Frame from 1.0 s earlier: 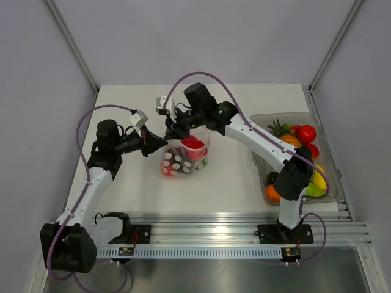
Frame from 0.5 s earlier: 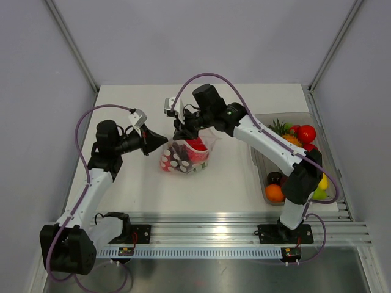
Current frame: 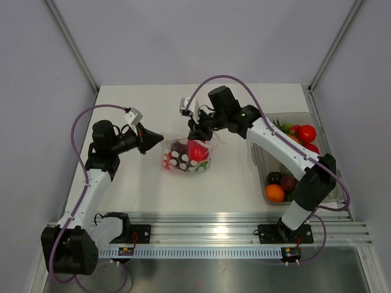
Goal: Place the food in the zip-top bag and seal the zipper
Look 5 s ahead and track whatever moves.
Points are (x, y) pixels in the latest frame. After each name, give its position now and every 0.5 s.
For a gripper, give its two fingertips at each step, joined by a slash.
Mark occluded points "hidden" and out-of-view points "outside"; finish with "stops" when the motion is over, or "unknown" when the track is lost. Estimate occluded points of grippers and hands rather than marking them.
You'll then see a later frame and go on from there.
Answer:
clear polka-dot zip-top bag with toy food: (188, 153) (201, 155) (208, 155) (209, 157) (210, 159) (209, 160) (209, 160) (208, 159) stops
robot's left gripper: (163, 136)/(163, 136) (157, 131)/(157, 131) (167, 120)/(177, 134) (183, 122)/(190, 139) (195, 129)/(198, 144) (198, 137)/(199, 142) (198, 142)/(198, 142) (198, 142)/(198, 142) (198, 142)/(198, 142) (198, 142)/(198, 142) (192, 140)/(192, 140)
robot's right gripper: (189, 137)/(189, 136) (209, 140)/(209, 139) (210, 141)/(210, 140) (209, 142)/(209, 141) (208, 143)/(208, 142) (208, 143)/(208, 142) (204, 135)/(206, 127) (206, 145)/(209, 135) (207, 145)/(209, 138) (209, 141)/(209, 141) (211, 143)/(211, 143)

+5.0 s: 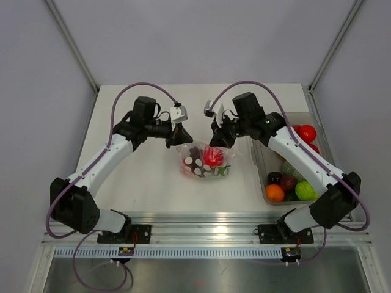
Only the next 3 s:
clear polka-dot zip-top bag with toy food: (206, 159) (198, 158) (197, 160) (196, 146) (215, 128) (216, 135) (216, 136)
robot's left gripper: (193, 140)/(193, 140) (184, 137)/(184, 137) (183, 137)/(183, 137) (183, 128)/(183, 128) (175, 92)/(184, 107) (148, 101)/(167, 113) (134, 147)/(154, 149)
robot's right gripper: (211, 143)/(211, 143) (220, 149)/(220, 149) (230, 158)/(230, 158) (230, 143)/(230, 143) (220, 117)/(225, 112) (233, 128)/(254, 120) (253, 139)/(276, 142)

